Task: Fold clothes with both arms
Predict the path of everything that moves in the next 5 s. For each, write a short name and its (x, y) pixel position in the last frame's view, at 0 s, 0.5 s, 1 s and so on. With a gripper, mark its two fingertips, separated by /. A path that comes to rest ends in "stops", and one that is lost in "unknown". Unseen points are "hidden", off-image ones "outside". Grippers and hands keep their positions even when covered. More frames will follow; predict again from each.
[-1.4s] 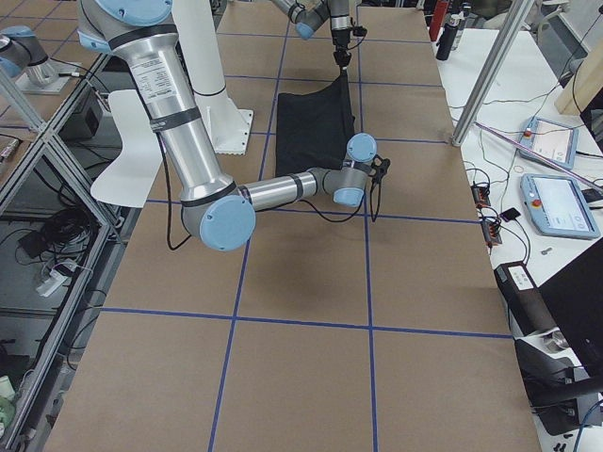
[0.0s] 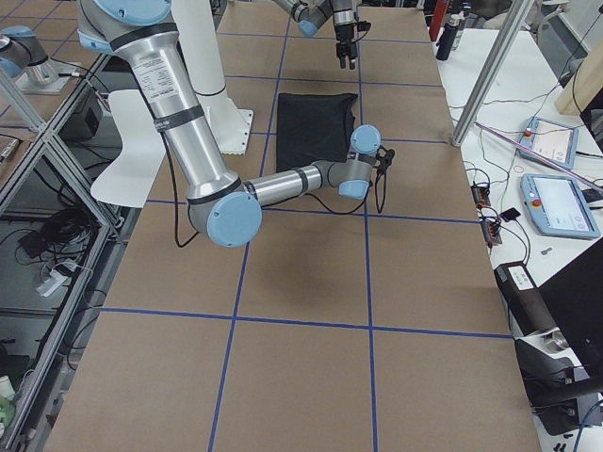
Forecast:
robot's left gripper: (344, 70)/(351, 70) (339, 61)/(347, 60) (324, 61)/(332, 61) (321, 62)/(330, 61) (321, 61)/(329, 60) (320, 59)/(328, 58) stops
robot's right gripper: (362, 148)/(353, 166) (356, 141)/(345, 162) (351, 143)/(340, 164) (325, 145)/(315, 166) (309, 154)/(298, 174) (296, 165)/(286, 184) (290, 169)/(280, 187) (288, 170)/(279, 187) (284, 173)/(278, 183) (273, 169)/(273, 169) (242, 146)/(242, 147)

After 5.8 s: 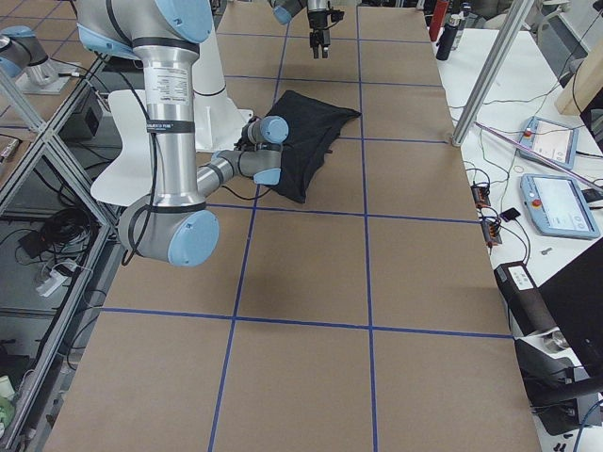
black folded garment: (297, 141) (296, 142) (296, 142) (296, 142) (296, 142) (296, 142) (297, 141) (301, 138) (306, 134) (314, 131) (328, 130)
robot's left gripper: (316, 60)/(324, 59) (299, 74)/(308, 76) (285, 87)/(294, 90) (285, 91)/(294, 95) (284, 91)/(293, 96) (284, 94)/(291, 98) (285, 97)/(287, 97) (290, 93)/(291, 93) (315, 86)/(315, 86) (343, 88)/(344, 88) (370, 95)/(370, 95)
robot's right gripper: (244, 130)/(237, 144) (267, 125)/(256, 146) (275, 123)/(264, 145) (278, 124)/(267, 145) (278, 124)/(267, 145) (279, 124)/(268, 145) (281, 125)/(269, 146) (284, 125)/(272, 147) (289, 127)/(277, 148) (295, 129)/(282, 150) (300, 132)/(288, 153)

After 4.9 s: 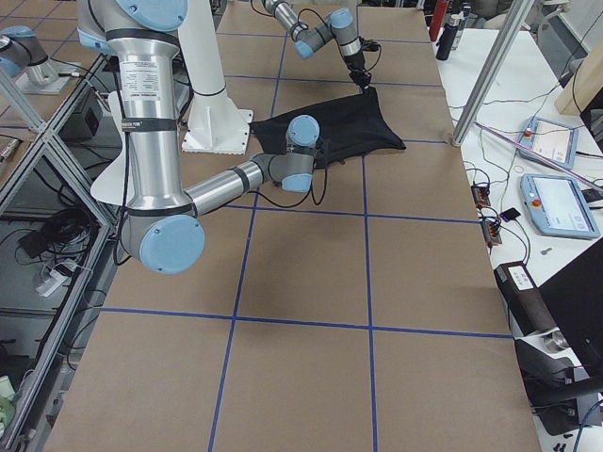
black folded garment: (326, 130) (337, 133) (345, 136) stops
robot's left gripper: (365, 94)/(366, 94) (389, 103)/(390, 103) (397, 106)/(397, 106) (399, 100)/(406, 101) (396, 80)/(405, 80) (381, 65)/(387, 66) (374, 62)/(379, 64) stops
robot's right gripper: (299, 131)/(287, 152) (306, 135)/(293, 157) (310, 137)/(296, 158) (318, 133)/(304, 154) (326, 129)/(317, 152) (323, 132)/(320, 153) (314, 132)/(315, 149) (307, 141)/(313, 155) (305, 147)/(312, 161) (303, 151)/(310, 164) (303, 154)/(311, 166)

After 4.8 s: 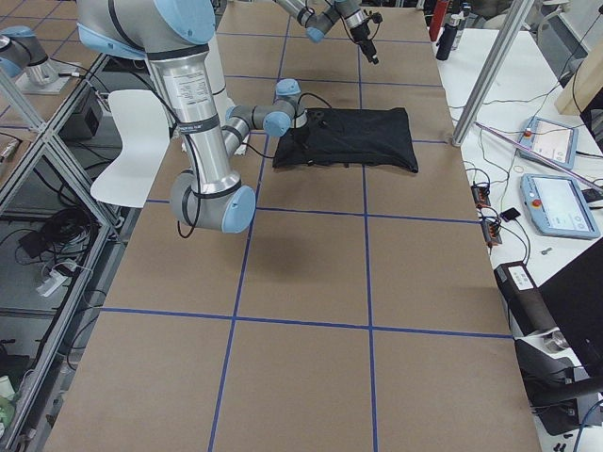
robot's right gripper: (303, 152)/(310, 165) (304, 155)/(311, 168) (306, 156)/(313, 169) (310, 164)/(318, 176) (314, 168)/(322, 181) (312, 157)/(320, 171) (302, 151)/(311, 164) (294, 152)/(303, 164) (293, 156)/(302, 168) (295, 157)/(304, 170) (296, 159)/(305, 172)

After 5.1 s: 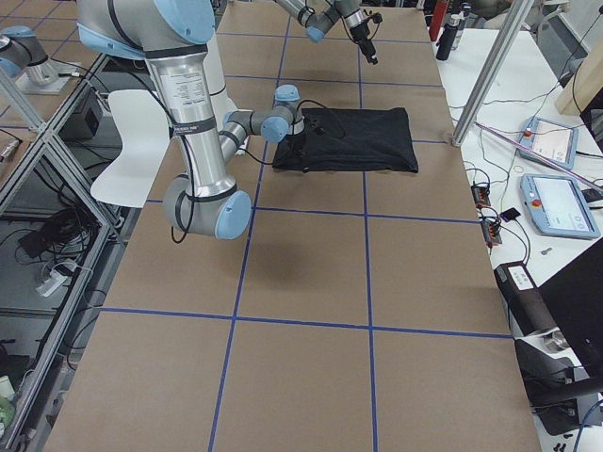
robot's right gripper: (297, 159)/(306, 172) (297, 160)/(306, 172) (296, 158)/(305, 170) (295, 160)/(304, 172) (298, 167)/(307, 180) (303, 170)/(311, 184) (308, 154)/(316, 168) (310, 150)/(318, 163) (310, 153)/(318, 166) (309, 158)/(316, 171) (309, 160)/(316, 173)

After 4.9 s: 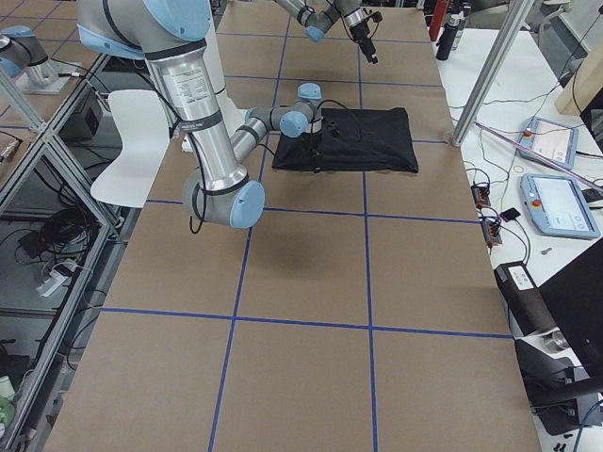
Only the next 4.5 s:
robot's right gripper: (309, 159)/(316, 172) (310, 164)/(317, 178) (313, 166)/(320, 181) (320, 154)/(327, 169) (335, 152)/(343, 166) (352, 155)/(359, 169) (361, 157)/(369, 171) (366, 162)/(374, 177) (367, 166)/(375, 181) (373, 160)/(381, 174)

